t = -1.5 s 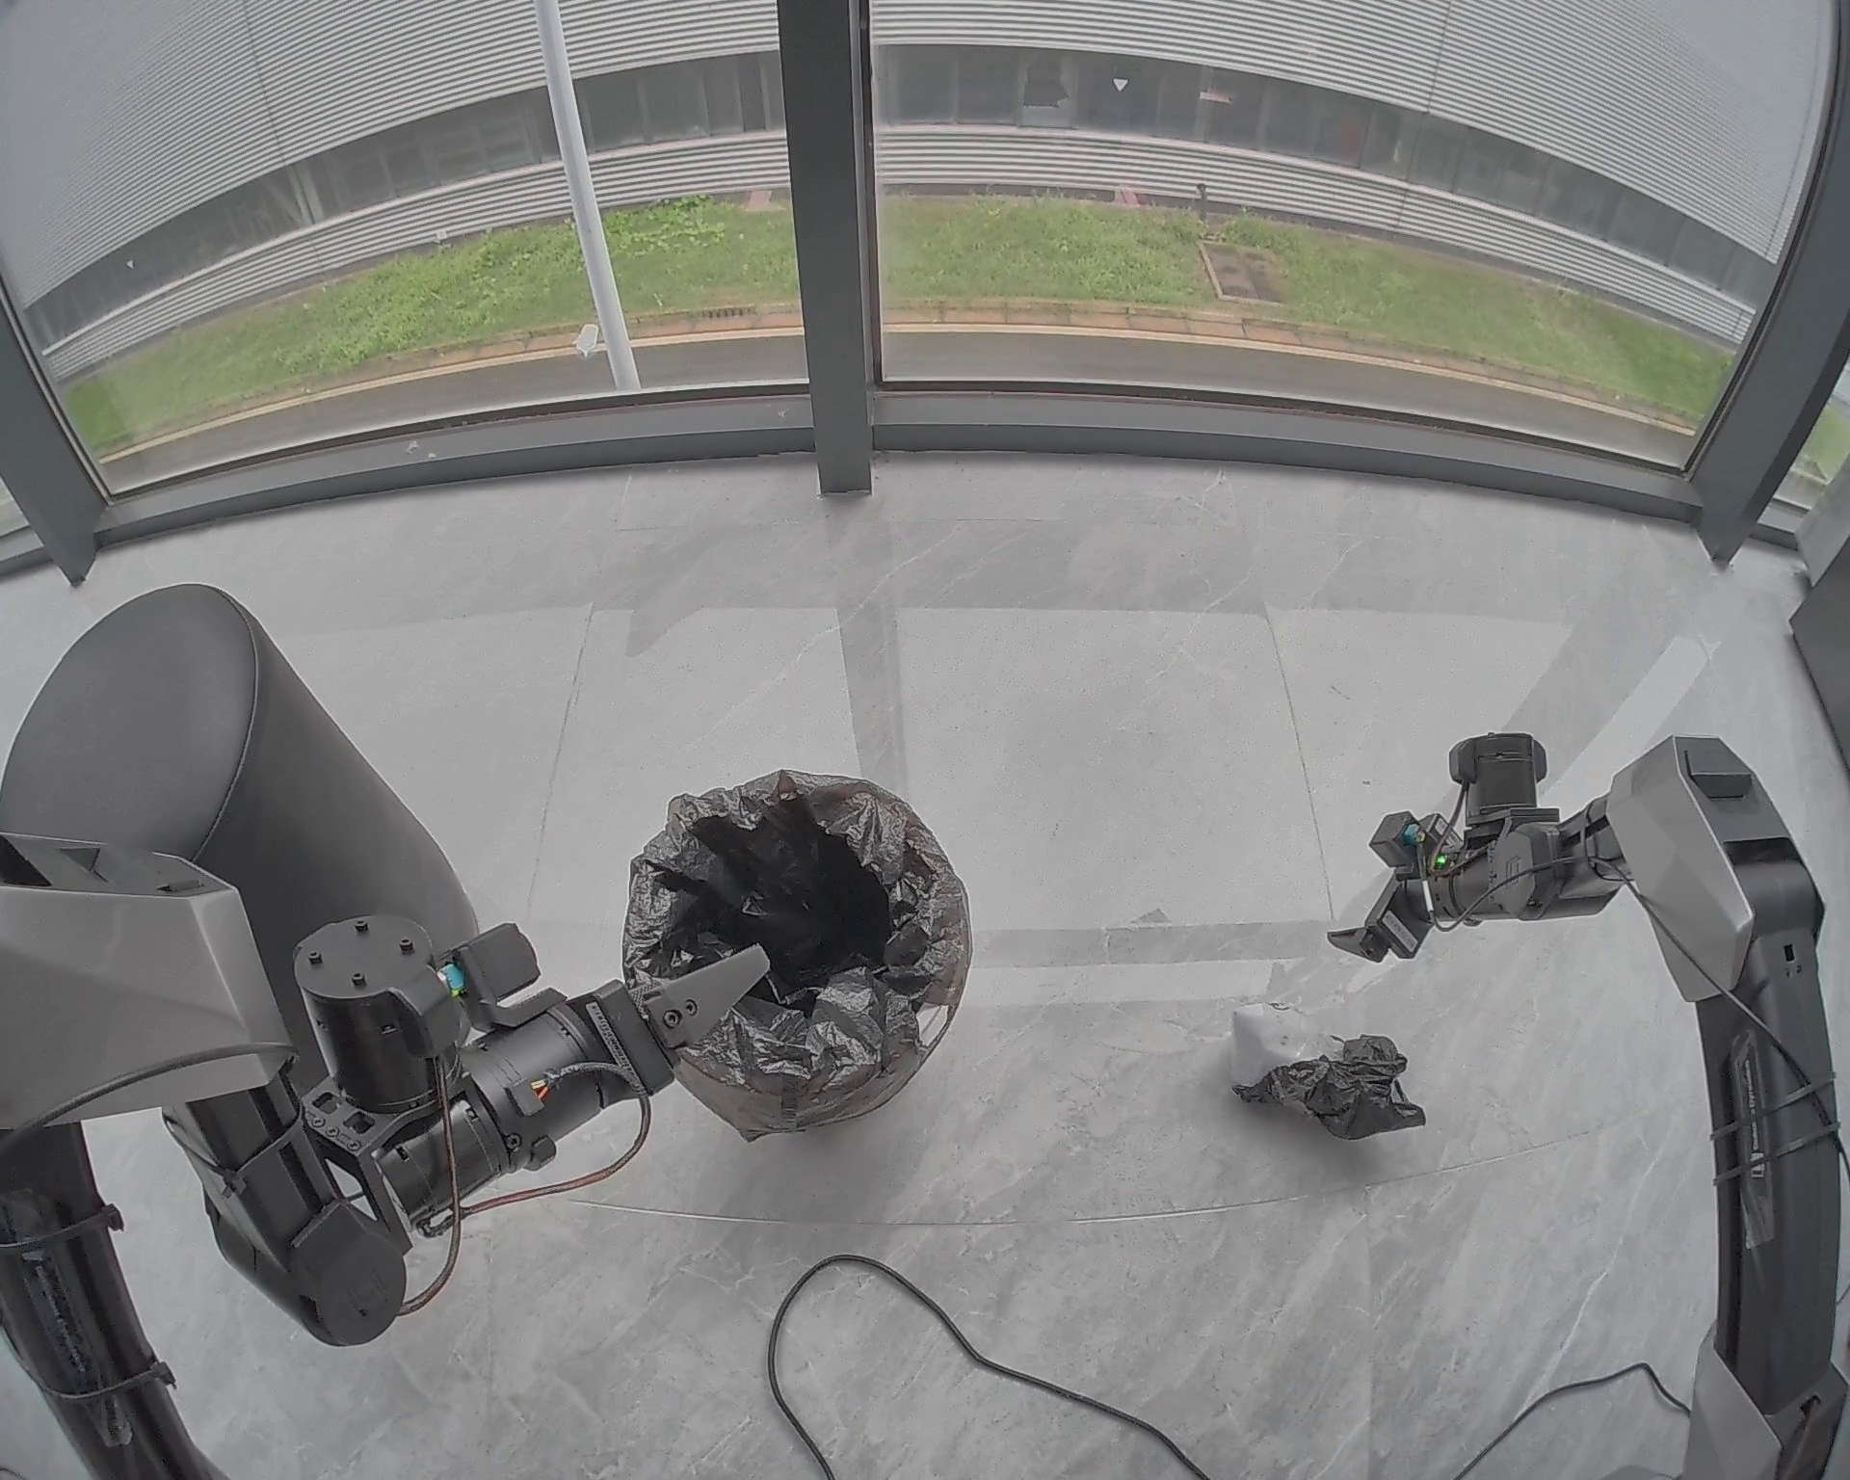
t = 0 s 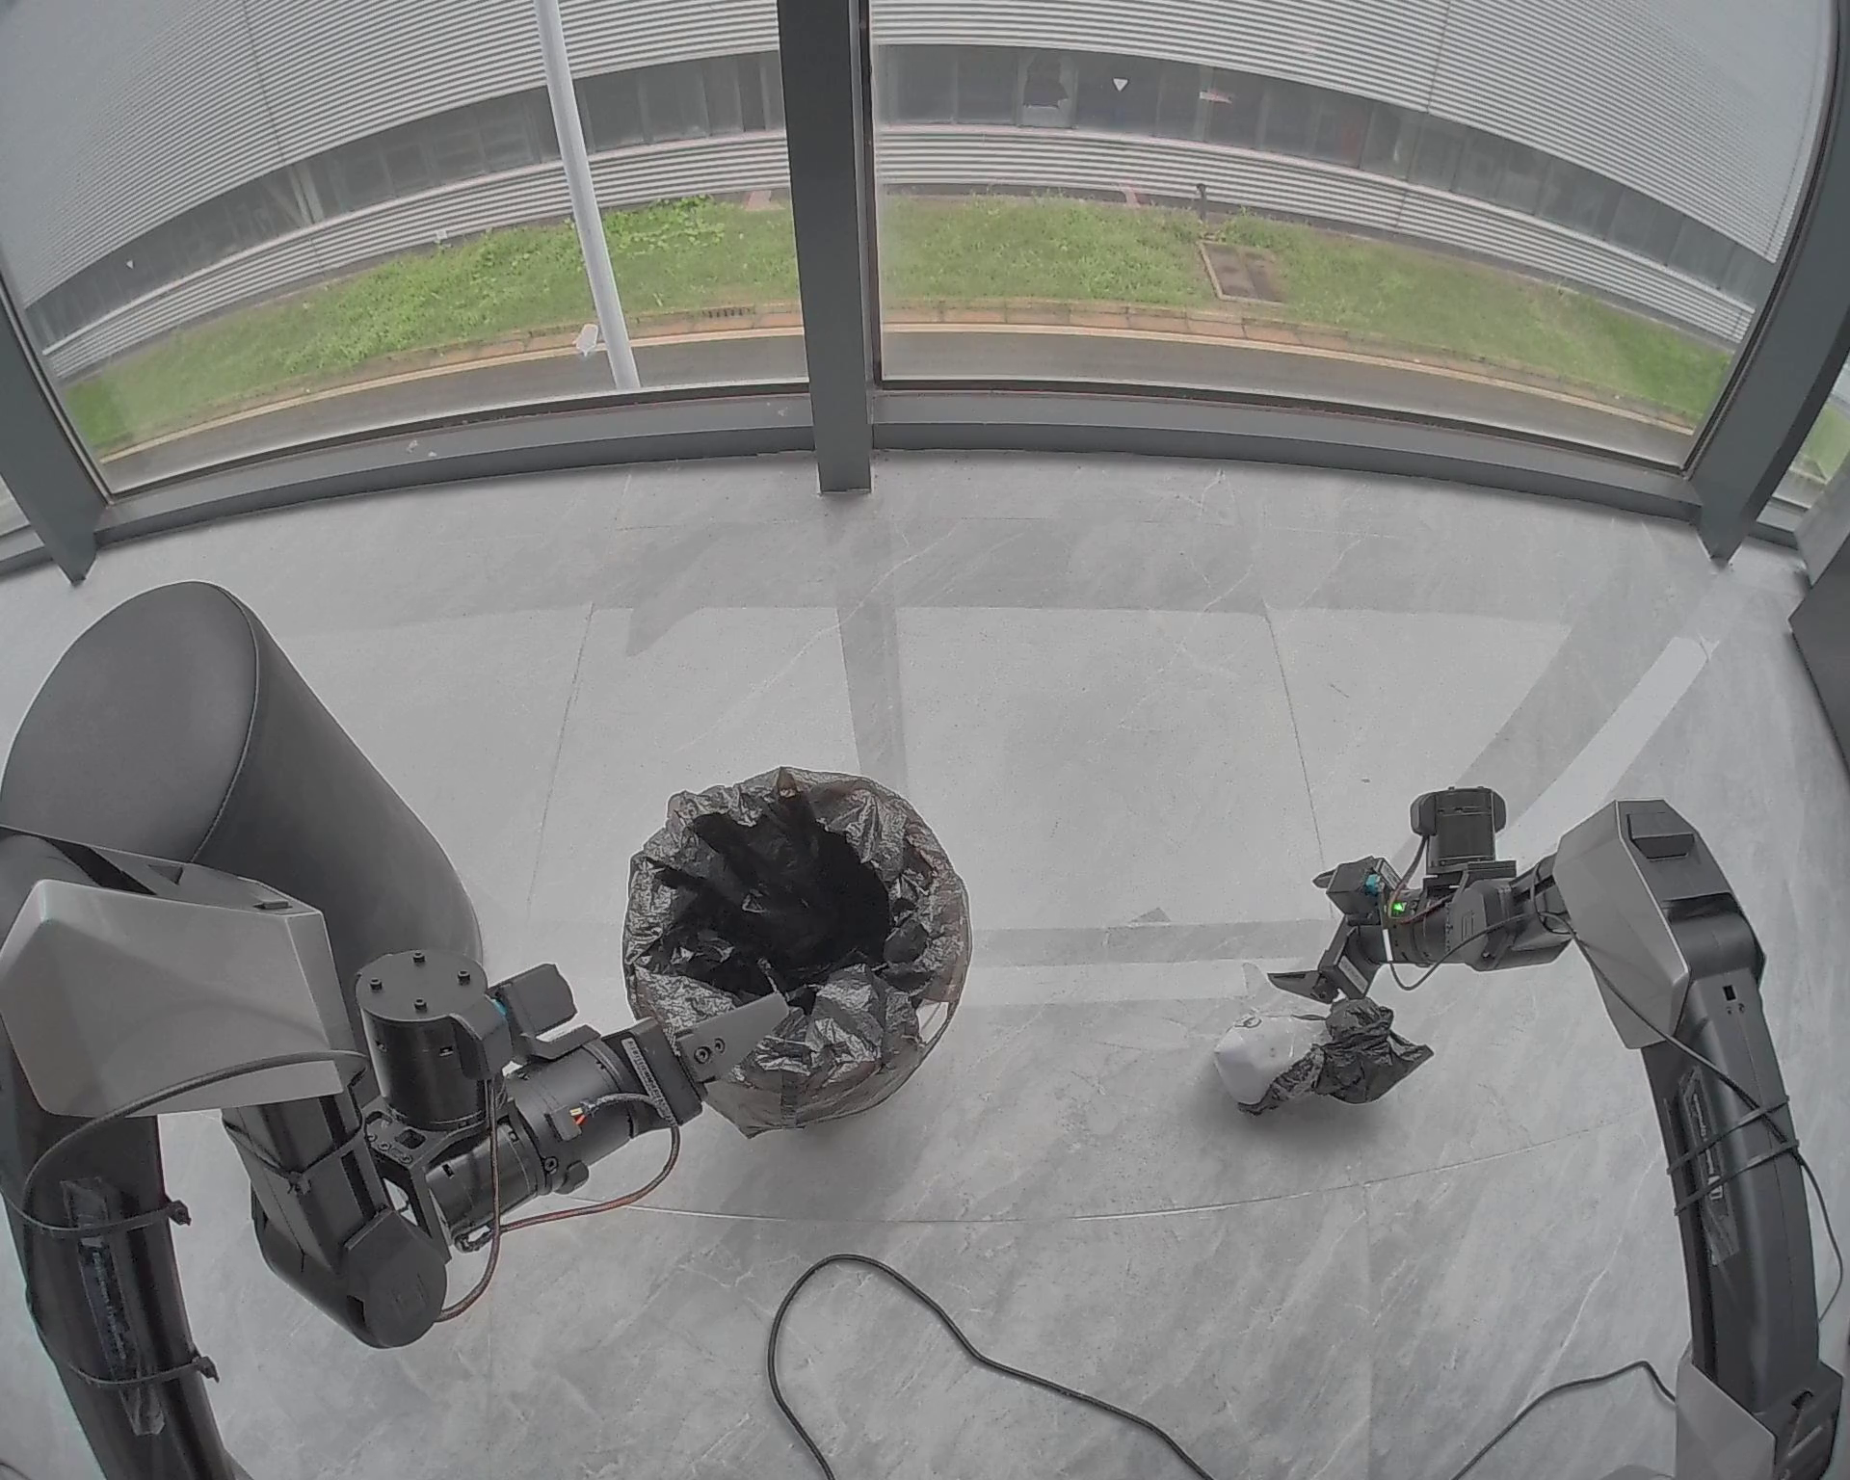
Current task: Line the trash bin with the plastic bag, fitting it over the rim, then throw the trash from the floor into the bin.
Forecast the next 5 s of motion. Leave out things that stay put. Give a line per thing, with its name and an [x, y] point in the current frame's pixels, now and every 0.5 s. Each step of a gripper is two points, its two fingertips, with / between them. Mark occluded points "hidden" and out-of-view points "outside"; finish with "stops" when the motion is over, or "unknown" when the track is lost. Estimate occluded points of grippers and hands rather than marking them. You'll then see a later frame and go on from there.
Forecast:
crumpled black and white plastic trash: [1321, 1055] [1321, 1057] [1321, 1058] [1318, 1070] [1319, 1049] [1325, 1001] [1285, 923] [1081, 772] [987, 804] [982, 852] [980, 921]
robot's left gripper: [685, 1031]/[781, 1002] [690, 1034]/[786, 1005] [693, 1041]/[789, 1012] [695, 1040]/[790, 1011] [699, 1042]/[794, 1013] [690, 1004]/[789, 984] [626, 815]/[726, 777] [480, 659]/[580, 602] [381, 599]/[465, 536] [346, 621]/[425, 553] [337, 618]/[415, 549]
robot's right gripper: [1282, 967]/[1326, 879] [1294, 1021]/[1323, 924] [1286, 1034]/[1311, 939] [1277, 1107]/[1298, 1021] [1258, 1139]/[1282, 1053] [1260, 1152]/[1264, 1143] [1282, 895]/[1287, 886] [1022, 781]/[1029, 767] [929, 829]/[936, 813] [906, 879]/[912, 862] [864, 983]/[867, 965]

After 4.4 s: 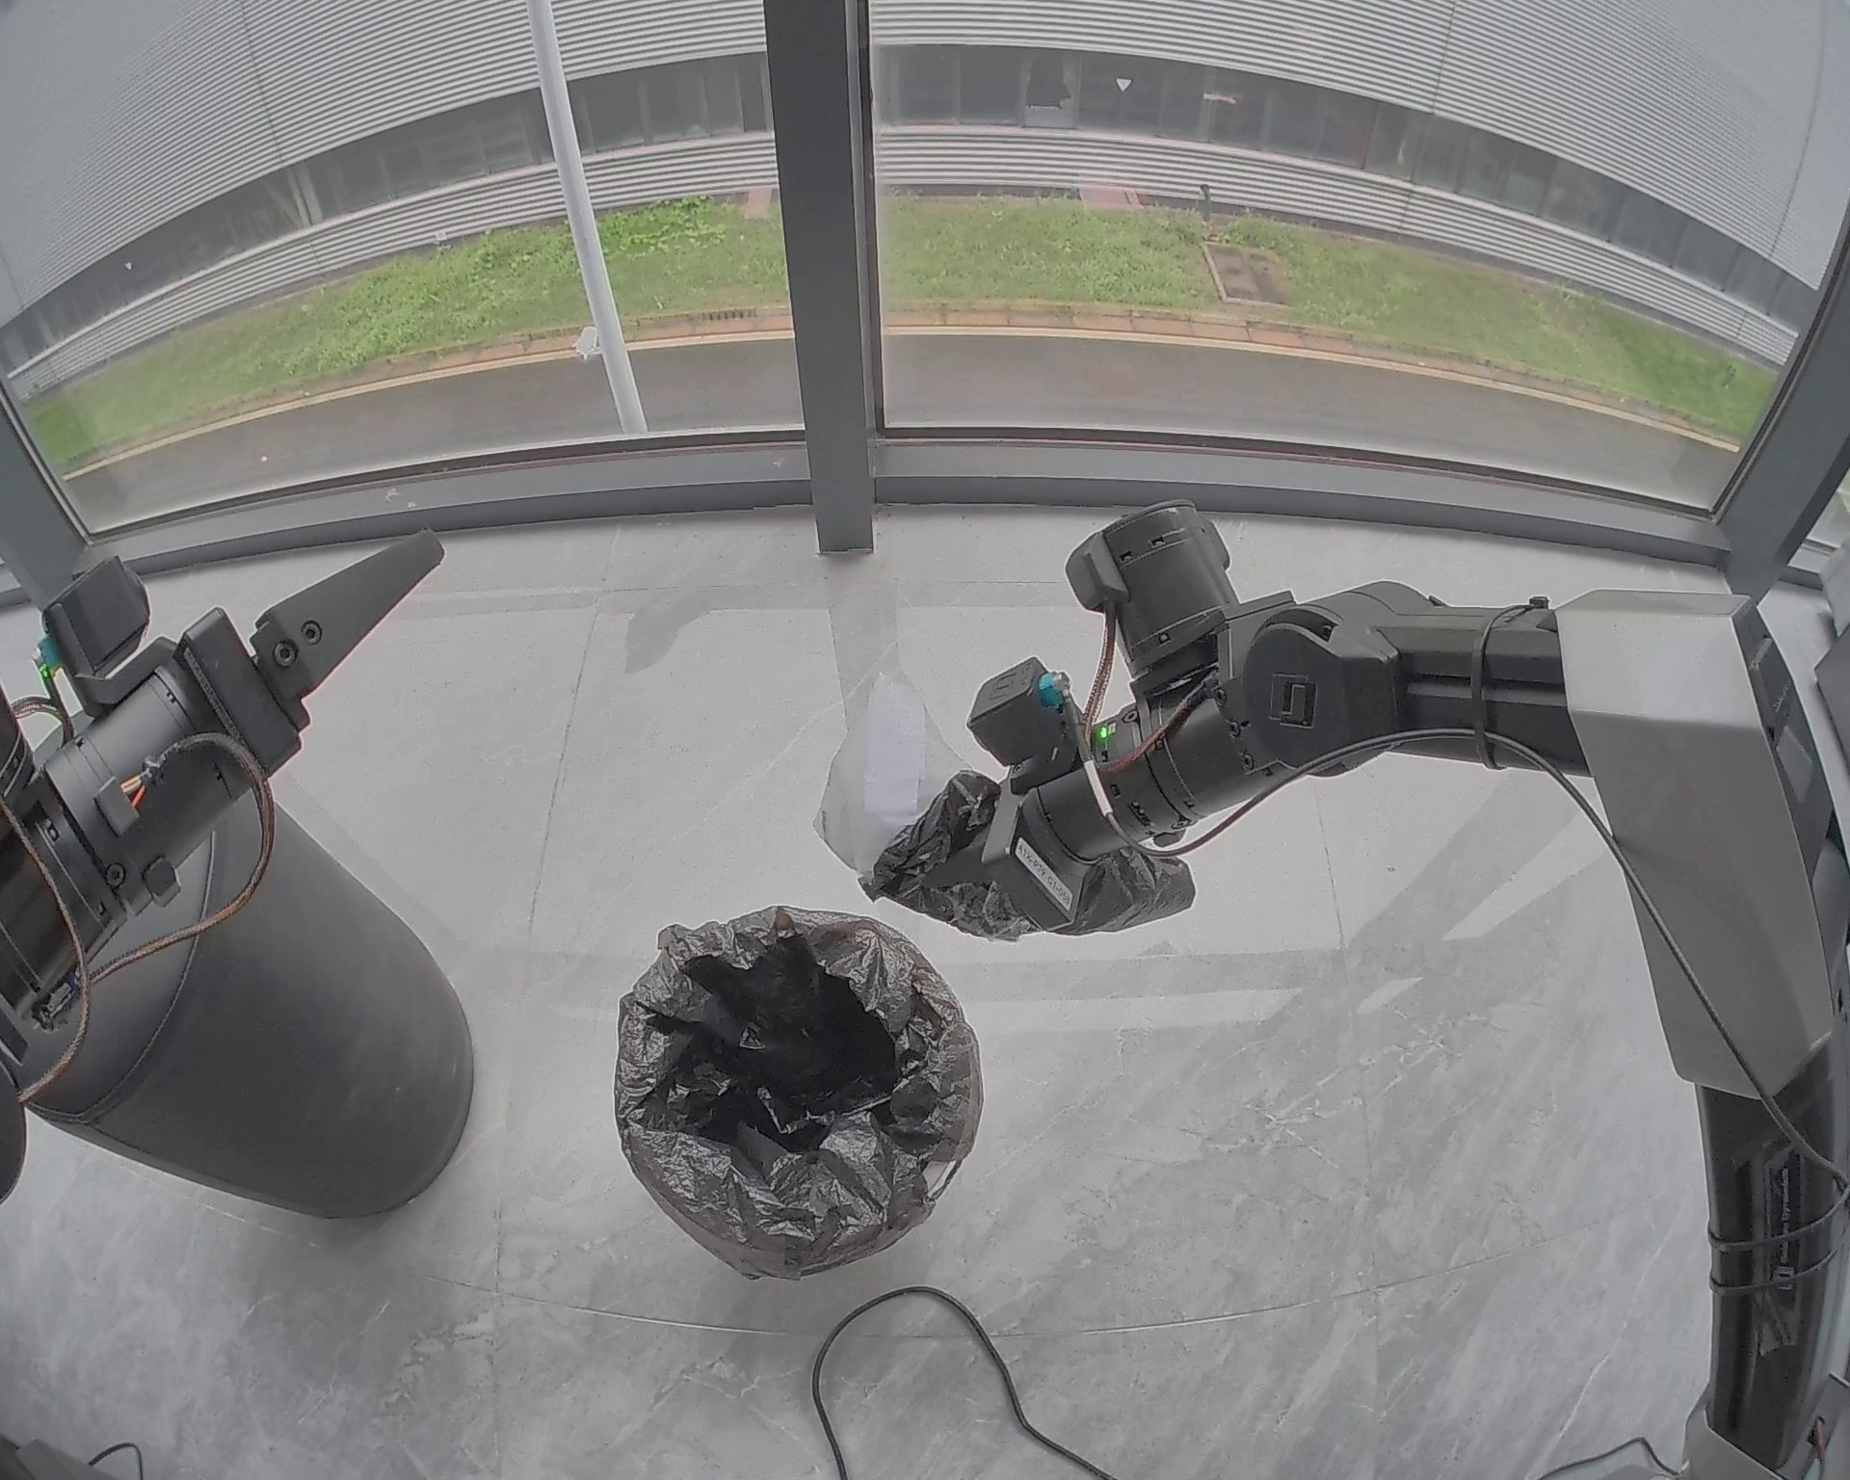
crumpled black and white plastic trash: [983, 838] [981, 907] [978, 976] [969, 1048] [954, 1110] stops
robot's left gripper: [348, 615]/[428, 547] [340, 618]/[417, 550] [328, 645]/[404, 581] [321, 700]/[395, 646] [310, 695]/[381, 640] [254, 789]/[315, 766] [193, 995]/[250, 1027] [151, 1125]/[219, 1190] [97, 1202]/[191, 1251] [61, 1250]/[171, 1284] [91, 1261]/[222, 1329]
robot's right gripper: [919, 861]/[926, 844] [863, 961]/[867, 944] [900, 1051]/[901, 1033] [921, 1119]/[930, 993] [934, 1037]/[955, 907] [1235, 943]/[1275, 826] [1794, 692]/[1803, 563] outside [1820, 1140]/outside [1741, 1241]/[1842, 1168] [1744, 1243]/[1845, 1170]

